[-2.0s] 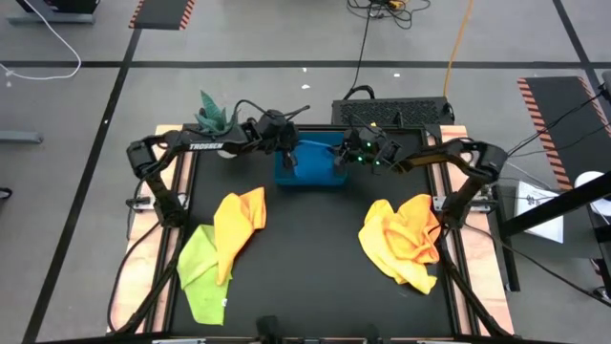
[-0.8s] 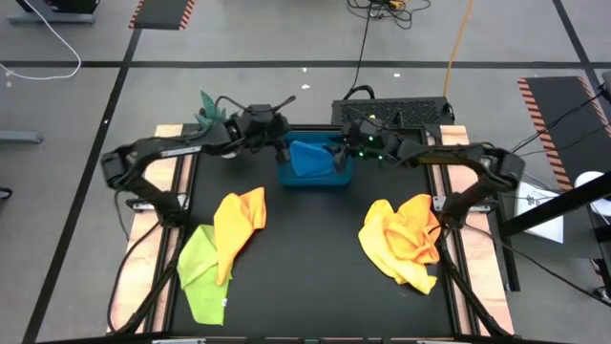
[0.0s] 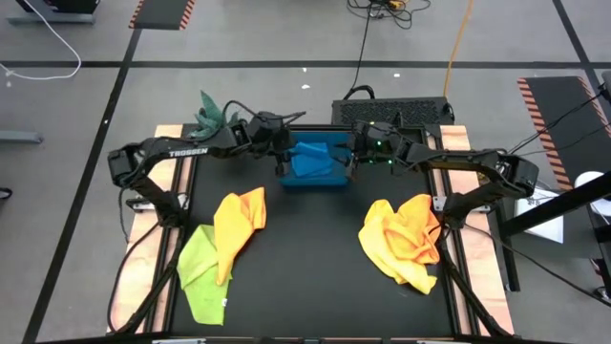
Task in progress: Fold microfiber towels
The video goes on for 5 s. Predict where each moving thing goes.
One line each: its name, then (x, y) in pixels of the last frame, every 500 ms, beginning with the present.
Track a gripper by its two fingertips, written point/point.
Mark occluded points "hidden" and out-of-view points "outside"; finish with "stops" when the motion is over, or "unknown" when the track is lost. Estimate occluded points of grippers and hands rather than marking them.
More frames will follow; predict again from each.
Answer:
blue microfiber towel: (311, 160) (311, 160) (311, 160) (311, 160) (311, 159) (311, 162) (310, 172) (308, 189) (313, 186) (314, 173) (312, 167)
left gripper: (300, 155)/(299, 141) (299, 152)/(299, 140) (298, 152)/(298, 140) (297, 151)/(297, 141) (295, 147)/(296, 141) (296, 148)/(296, 146) (297, 159)/(297, 156) (297, 173)/(297, 171) (297, 169)/(297, 166) (297, 155)/(297, 152) (298, 150)/(298, 147)
right gripper: (330, 158)/(333, 145) (327, 155)/(330, 140) (324, 156)/(326, 142) (323, 156)/(323, 143) (327, 152)/(327, 145) (327, 156)/(327, 153) (327, 168)/(327, 165) (328, 183)/(328, 181) (332, 173)/(332, 170) (333, 157)/(333, 154) (332, 153)/(332, 150)

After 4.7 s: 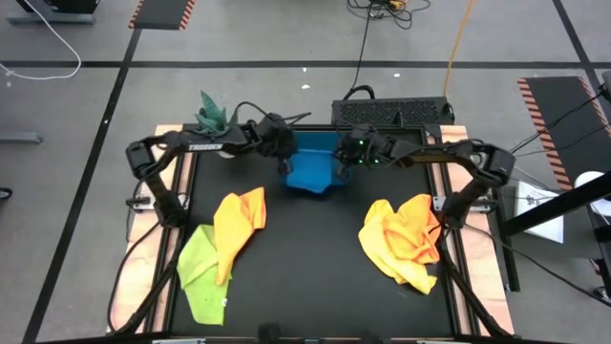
left gripper: (298, 152)/(298, 149) (298, 149)/(298, 146) (296, 150)/(296, 139) (297, 169)/(292, 152) (295, 204)/(294, 193) (284, 223)/(285, 214) (270, 238)/(273, 228) (246, 264)/(255, 254) (227, 290)/(238, 281) (221, 290)/(233, 283) (218, 287)/(231, 280)
right gripper: (332, 155)/(332, 152) (331, 152)/(331, 150) (334, 150)/(337, 140) (336, 167)/(342, 154) (340, 205)/(342, 192) (342, 215)/(342, 202) stops

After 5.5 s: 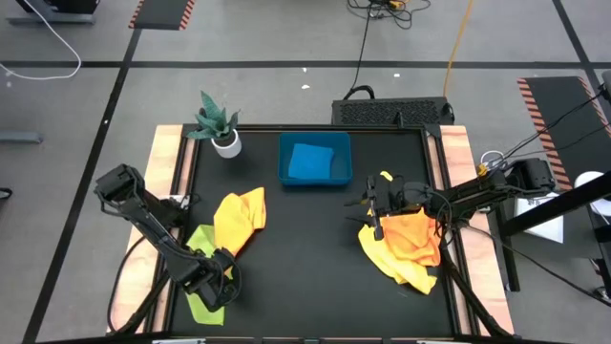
orange microfiber towel: (237, 226) (238, 223) (245, 217) (253, 225) (255, 227) (258, 232) (259, 235) (270, 237) (282, 251) (260, 269) (259, 263)
left gripper: (221, 284)/(224, 282) (230, 278)/(233, 276) (237, 260)/(240, 258) (236, 255)/(239, 253) (236, 254)/(239, 252) (239, 256)/(242, 254) (239, 258)/(242, 256) (231, 263)/(233, 260) (225, 266)/(227, 263) (215, 272)/(217, 269) (235, 243)/(237, 240)
right gripper: (344, 218)/(344, 204) (344, 218)/(344, 204) (317, 231)/(311, 216) (287, 225)/(284, 209) (271, 227)/(272, 209) (273, 225)/(274, 207) (276, 221)/(276, 214) (289, 212)/(289, 209) (317, 225)/(317, 222) (347, 248)/(347, 246) (301, 248)/(299, 241)

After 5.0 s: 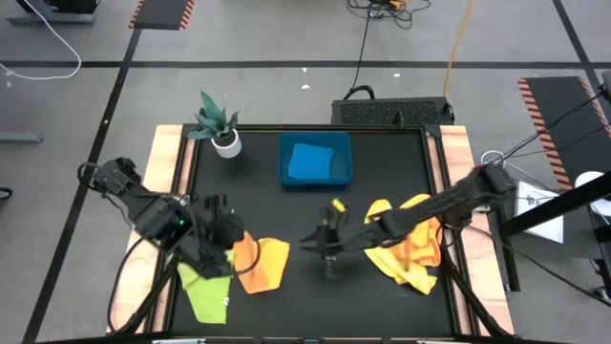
orange microfiber towel: (259, 263) (268, 247) (269, 243) (272, 241) (274, 240) (275, 240) (277, 239) (283, 238) (294, 248) (298, 264) (298, 280)
left gripper: (235, 243)/(237, 240) (257, 212)/(258, 209) (276, 210)/(277, 207) (280, 208)/(281, 205) (282, 207)/(283, 204) (280, 207)/(281, 204) (277, 207)/(278, 204) (269, 210)/(270, 207) (253, 231)/(254, 228) (239, 251)/(240, 248) (241, 260)/(242, 257)
right gripper: (301, 248)/(299, 241) (280, 254)/(282, 236) (283, 232)/(285, 212) (289, 229)/(293, 213) (292, 228)/(299, 214) (293, 229)/(302, 215) (293, 229)/(299, 221) (309, 223)/(311, 220) (330, 233)/(331, 230) (347, 252)/(347, 249) (359, 268)/(359, 265)

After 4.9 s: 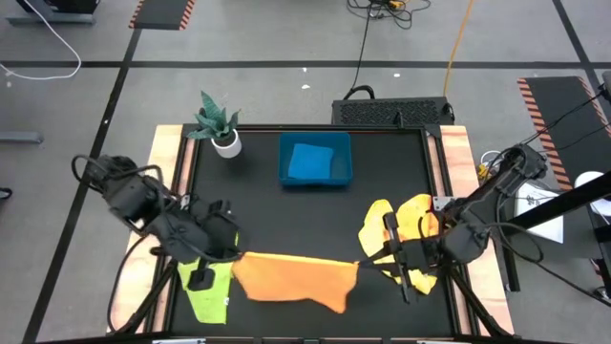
orange microfiber towel: (297, 279) (303, 285) (305, 265) (311, 233) (310, 235) (311, 243) (311, 246) stops
left gripper: (240, 255)/(241, 252) (245, 278)/(246, 275) (251, 231)/(252, 228) (289, 193)/(289, 190) (291, 197)/(291, 194) (284, 238)/(285, 235) (280, 248)/(281, 246) (278, 253)/(279, 250) (272, 265)/(273, 262) (274, 273)/(278, 269) (285, 272)/(291, 263)
right gripper: (358, 266)/(358, 263) (362, 277)/(361, 274) (356, 231)/(356, 228) (351, 197)/(352, 194) (347, 207)/(348, 204) (350, 238)/(350, 235) (351, 253)/(351, 250) (353, 256)/(353, 253) (355, 268)/(355, 265) (356, 274)/(354, 267) (359, 260)/(356, 247)

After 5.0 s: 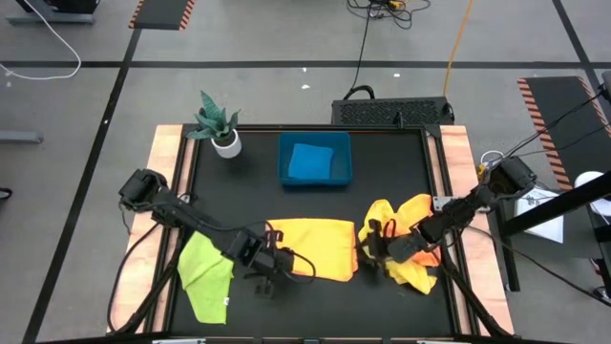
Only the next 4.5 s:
left gripper: (285, 272)/(291, 263) (307, 251)/(310, 238) (318, 240)/(320, 226) (328, 237)/(329, 222) (334, 235)/(334, 221) (339, 227)/(339, 214) (343, 225)/(343, 211) (344, 222)/(344, 216) (343, 219)/(343, 216) (339, 218)/(339, 215)
right gripper: (359, 260)/(356, 247) (347, 232)/(349, 221) (348, 227)/(349, 217) (349, 227)/(348, 216) (347, 226)/(346, 219) (344, 221)/(344, 218) (344, 219)/(344, 216) (343, 220)/(343, 216) (342, 223)/(343, 214) (345, 227)/(347, 213)

